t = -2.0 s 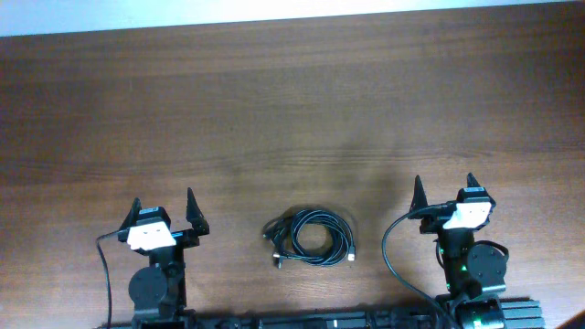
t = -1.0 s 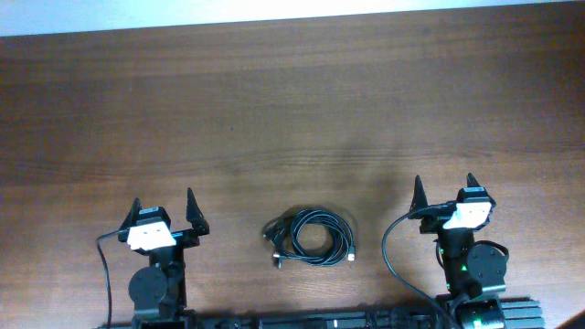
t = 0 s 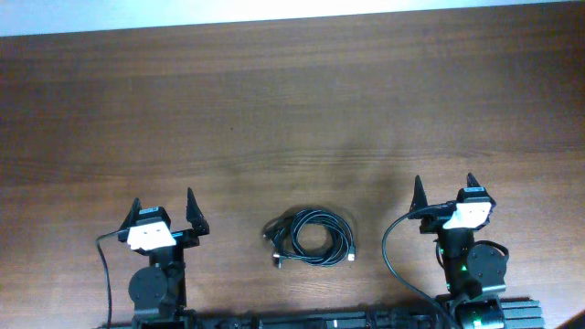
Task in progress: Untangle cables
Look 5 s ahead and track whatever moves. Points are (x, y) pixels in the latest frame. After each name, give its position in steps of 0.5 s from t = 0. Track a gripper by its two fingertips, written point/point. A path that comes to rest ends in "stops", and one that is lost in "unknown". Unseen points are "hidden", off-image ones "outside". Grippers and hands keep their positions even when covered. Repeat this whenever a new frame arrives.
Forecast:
robot's left gripper: (140, 199)/(189, 189) (140, 199)/(188, 189) (140, 199)/(188, 189) (140, 201)/(189, 192) (135, 198)/(186, 189) (135, 188)/(187, 180) (151, 174)/(200, 169) (168, 168)/(215, 169) (172, 169)/(218, 171) (173, 170)/(219, 172) (179, 170)/(224, 171)

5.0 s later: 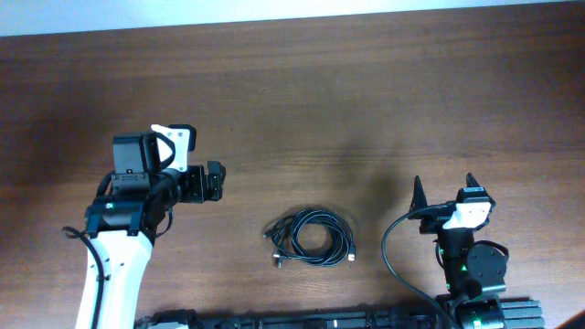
coiled black cable bundle: (311, 238) (311, 238) (311, 238) (311, 238) (311, 238) (311, 238) (311, 238) (311, 238) (306, 243) (309, 227) (297, 172)
robot's left gripper: (180, 170)/(225, 171) (183, 170)/(227, 171) (183, 170)/(227, 171) (183, 168)/(227, 169) (183, 165)/(227, 166) (184, 164)/(228, 166) (185, 166)/(228, 167) (185, 167)/(228, 168) (185, 167)/(228, 168) (186, 169)/(229, 170) (221, 166)/(255, 180)
robot's right gripper: (419, 178)/(465, 176) (419, 184)/(464, 182) (410, 188)/(454, 184) (361, 190)/(389, 187) (339, 219)/(363, 210) (332, 222)/(357, 207) (325, 228)/(348, 208) (321, 242)/(343, 225) (325, 243)/(333, 236) (334, 228)/(334, 228) (327, 135)/(327, 135)

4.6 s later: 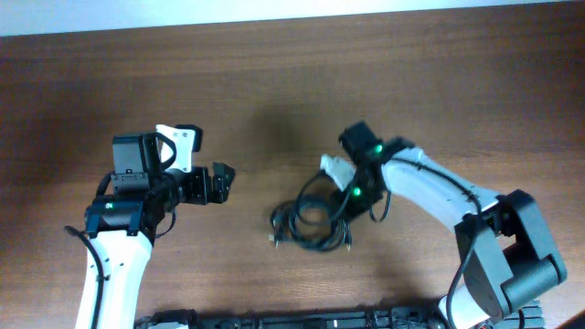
coiled black cable bundle: (310, 224) (294, 159) (279, 94) (263, 69) (251, 71) (250, 71) (251, 81) (247, 75) (250, 74) (251, 90) (252, 94)
robot's left gripper: (194, 169)/(235, 173) (221, 164)/(256, 175) (222, 151)/(251, 141) (224, 131)/(243, 110) (239, 117)/(257, 98) (241, 115)/(252, 102) (239, 112)/(247, 102) (236, 101)/(236, 101) (231, 93)/(231, 93) (229, 91)/(229, 91) (239, 99)/(239, 99)
robot's right gripper: (335, 214)/(336, 213) (325, 125)/(326, 124) (315, 86)/(316, 86) (292, 75)/(292, 75) (283, 79)/(284, 79) (282, 76)/(282, 76) (278, 82)/(279, 82) (274, 86)/(274, 86) (266, 95)/(274, 96) (271, 107)/(288, 105) (300, 108)/(315, 103)

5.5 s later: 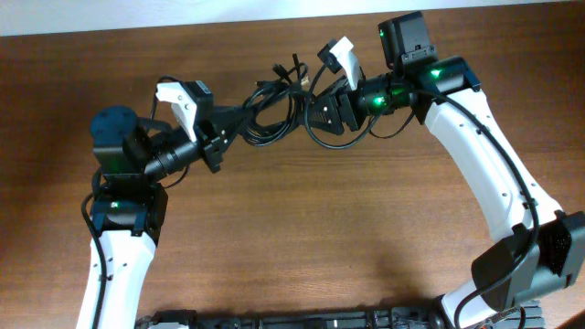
coiled black cable bundle: (275, 108) (265, 97) (285, 97) (289, 97) (287, 105) (271, 97) (269, 104) (271, 115) (287, 103) (306, 85) (317, 67)
robot's left gripper: (250, 109)/(250, 109) (240, 97)/(240, 97) (273, 98)/(273, 98) (290, 103)/(290, 103) (285, 96)/(285, 96) (246, 83)/(246, 83) (245, 87)/(245, 87) (251, 101)/(251, 101) (261, 103)/(261, 103) (244, 86)/(269, 108) (244, 100)/(268, 111)
robot's right gripper: (300, 119)/(310, 107) (298, 117)/(308, 107) (296, 113)/(304, 102) (294, 106)/(300, 97) (299, 104)/(299, 104) (298, 107)/(298, 106) (295, 111)/(303, 100) (295, 107)/(307, 80) (280, 117)/(280, 103) (290, 103)/(290, 102) (326, 40)/(326, 40)

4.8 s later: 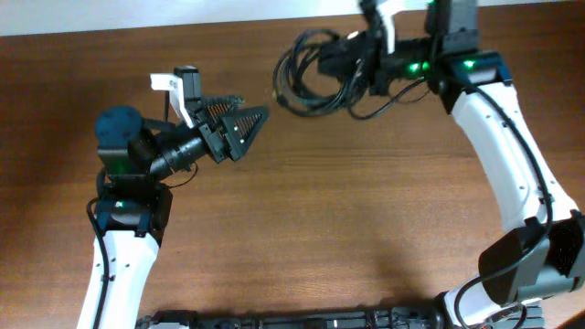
coiled black cable bundle: (317, 75) (317, 56) (305, 57) (286, 72) (283, 77) (282, 74) (282, 74) (280, 77) (274, 81) (266, 88) (257, 97)
robot's left gripper: (243, 98)/(268, 110) (244, 98)/(267, 110) (238, 84)/(263, 100) (240, 80)/(264, 101) (251, 92)/(272, 122) (244, 94)/(263, 124) (245, 100)/(266, 132) (240, 90)/(263, 122) (237, 89)/(261, 116) (234, 88)/(257, 112) (242, 95)/(251, 104)
robot's right gripper: (322, 64)/(322, 63) (326, 34)/(326, 34) (298, 51)/(298, 51) (283, 63)/(283, 63) (284, 66)/(283, 66) (284, 64)/(284, 63) (284, 64)/(284, 64) (283, 67)/(283, 67) (276, 73)/(276, 73) (267, 81)/(267, 81) (259, 89)/(259, 89)

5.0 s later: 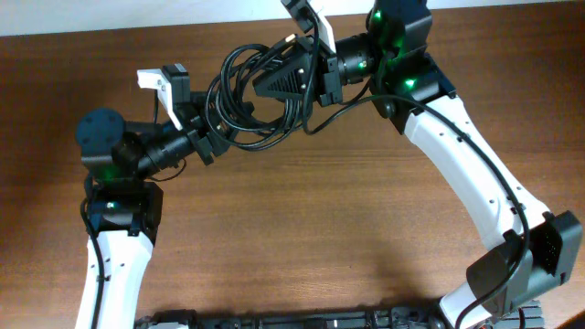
coiled black cable bundle: (257, 97) (268, 89) (280, 80) (292, 72) (274, 89) (265, 96) (271, 90) (261, 87) (236, 80) (225, 76) (214, 75)
robot's left gripper: (242, 95)/(251, 104) (253, 109)/(253, 109) (250, 102)/(266, 138) (238, 81)/(257, 109) (239, 83)/(245, 89) (240, 85)/(250, 96) (244, 90)/(246, 92) (241, 86)/(241, 86) (206, 76)/(206, 76) (201, 73)/(201, 73) (189, 72)/(189, 72)
robot's right gripper: (259, 89)/(259, 89) (265, 83)/(265, 83) (290, 65)/(290, 65) (290, 65)/(289, 65) (254, 94)/(254, 94) (259, 89)/(259, 89) (270, 82)/(270, 82) (278, 90)/(268, 75) (278, 80)/(284, 85) (281, 88)/(299, 101) (286, 98)/(312, 115)

